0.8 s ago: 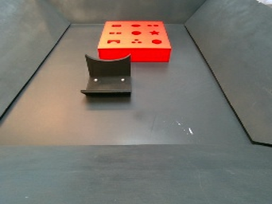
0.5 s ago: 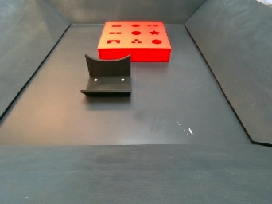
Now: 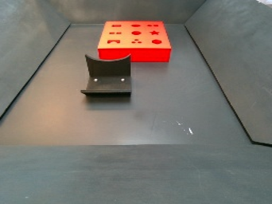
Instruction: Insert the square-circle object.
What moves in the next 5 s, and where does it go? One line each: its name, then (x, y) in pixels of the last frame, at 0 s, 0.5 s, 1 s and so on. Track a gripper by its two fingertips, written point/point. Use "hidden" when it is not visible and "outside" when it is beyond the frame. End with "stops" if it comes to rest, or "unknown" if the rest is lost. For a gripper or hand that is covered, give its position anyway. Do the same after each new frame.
yellow square-circle peg: hidden (150, 1) (152, 3) (153, 4) (150, 5) (149, 7) (150, 9) (151, 10) (152, 10) stops

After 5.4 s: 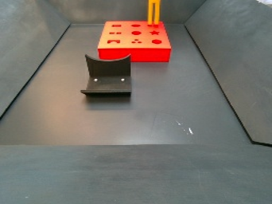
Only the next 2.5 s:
robot gripper: outside outside outside (155, 1)/(154, 0) (155, 4)/(154, 2) (156, 7)/(155, 4)

